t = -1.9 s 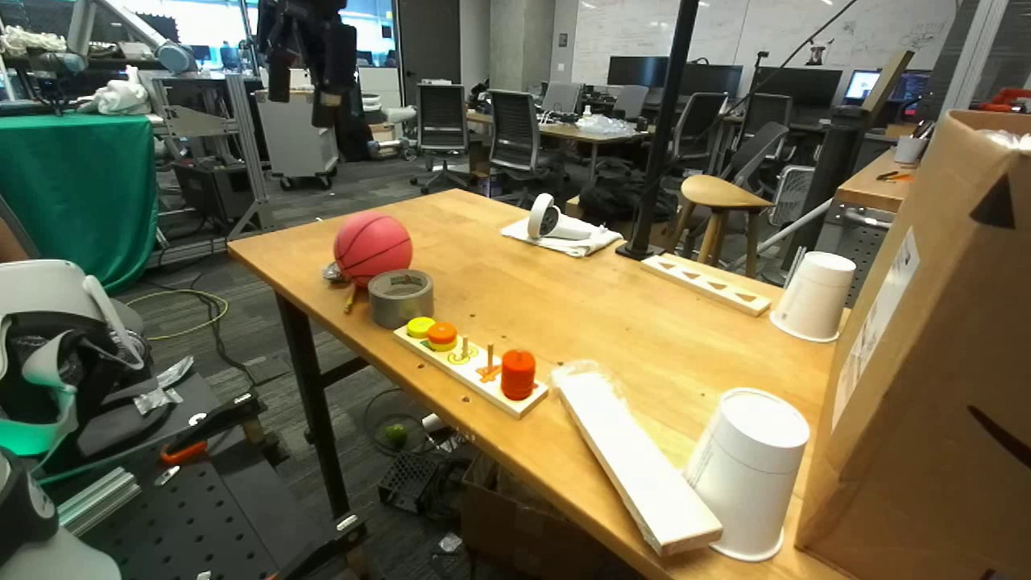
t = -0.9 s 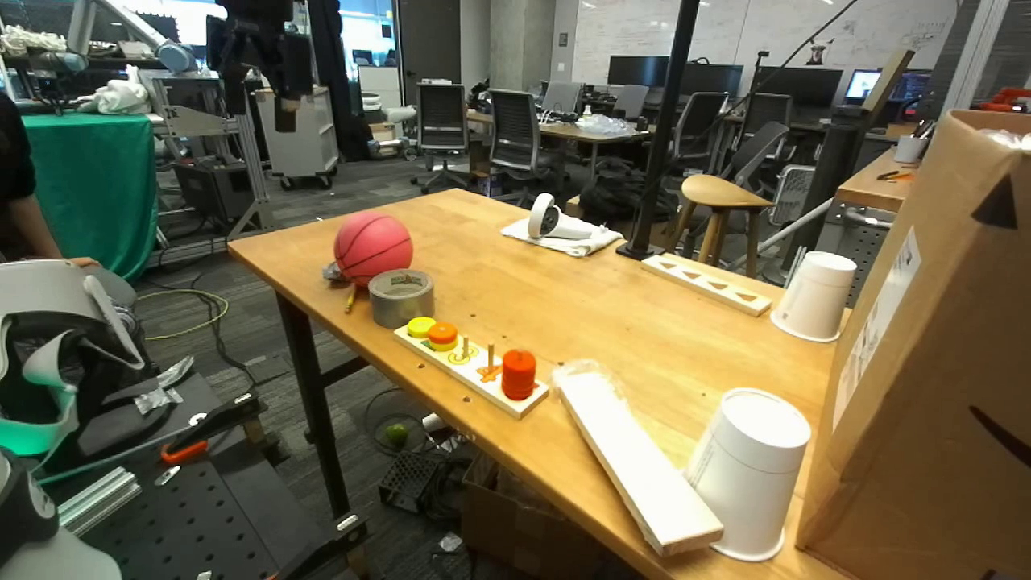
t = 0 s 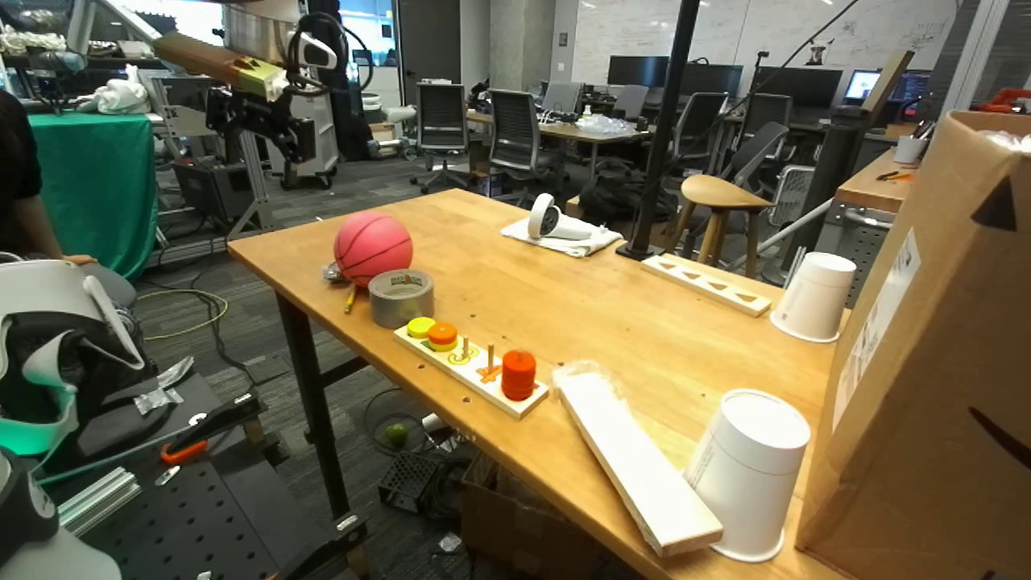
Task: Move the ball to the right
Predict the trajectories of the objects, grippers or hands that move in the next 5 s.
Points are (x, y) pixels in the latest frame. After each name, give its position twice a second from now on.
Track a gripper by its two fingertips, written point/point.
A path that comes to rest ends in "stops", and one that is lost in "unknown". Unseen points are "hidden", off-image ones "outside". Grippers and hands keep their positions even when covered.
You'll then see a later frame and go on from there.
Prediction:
red mini basketball: (372, 250) (375, 250) (387, 250) (465, 257) (522, 286) (558, 323) (521, 290) (509, 275) (518, 287) (531, 306) (522, 299)
gray duct tape roll: (401, 298) (401, 298) (405, 299) (430, 306) stops
wooden peg board with colored rings: (472, 364) (472, 364) (475, 367) (498, 388) stops
gripper: (290, 183)/(237, 165) (300, 218)/(247, 197) (343, 239)/(291, 217) (444, 157)/(387, 144) (385, 111)/(327, 105) (346, 158)/(290, 149) (348, 189)/(293, 178) (380, 198)/(326, 185) (425, 217)/(373, 204) (480, 258)/(427, 239) (476, 252)/(419, 227)

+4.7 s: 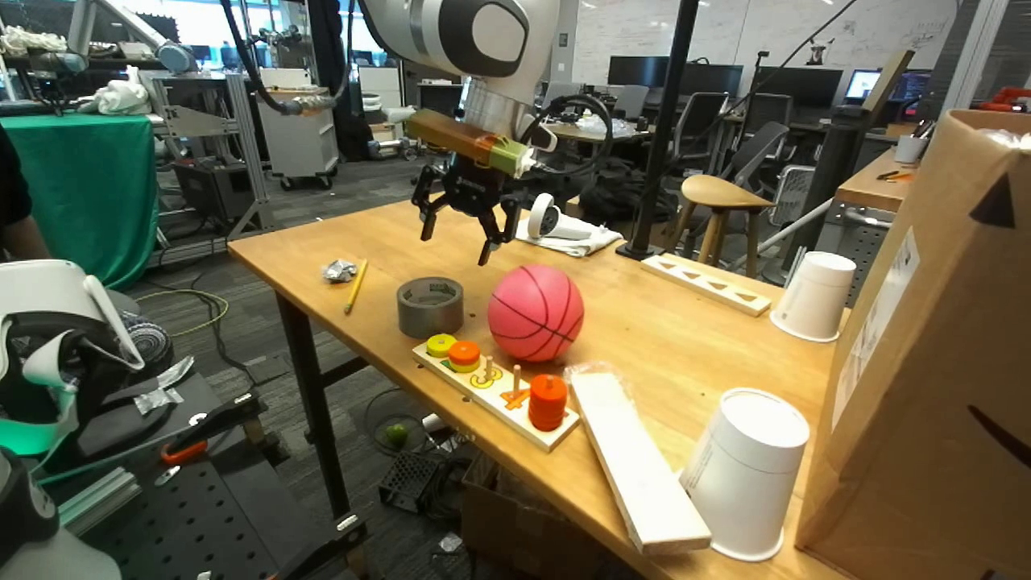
red mini basketball: (535, 313) (517, 292) (514, 280) (549, 284) (584, 288) (617, 306) (648, 328) (666, 346) (667, 356) (664, 353) (659, 348)
gripper: (481, 265)/(428, 243) (473, 247)/(415, 220) (484, 252)/(426, 225) (508, 246)/(452, 220) (628, 254)/(565, 243) (694, 194)/(626, 206) (626, 183)/(556, 185) (574, 210)/(508, 199) (567, 261)/(503, 244) (614, 282)/(550, 274) (600, 307)/(546, 300)

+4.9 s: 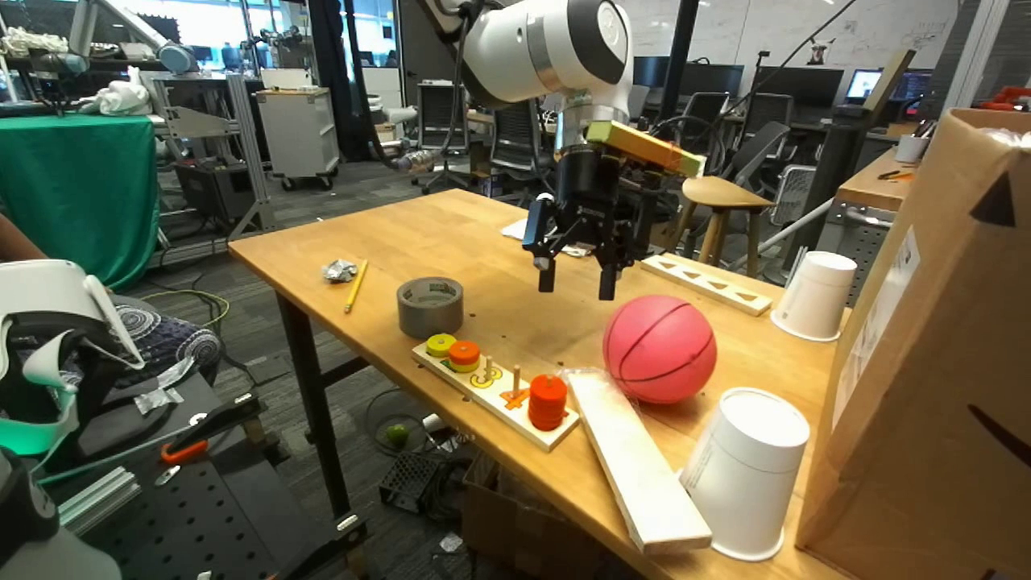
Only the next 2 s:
red mini basketball: (659, 348) (664, 350) (733, 377) (701, 371) (681, 367)
gripper: (606, 301)/(550, 295) (591, 343)/(546, 341) (676, 335)/(637, 347) (746, 257)/(694, 282) (732, 252)/(668, 281)

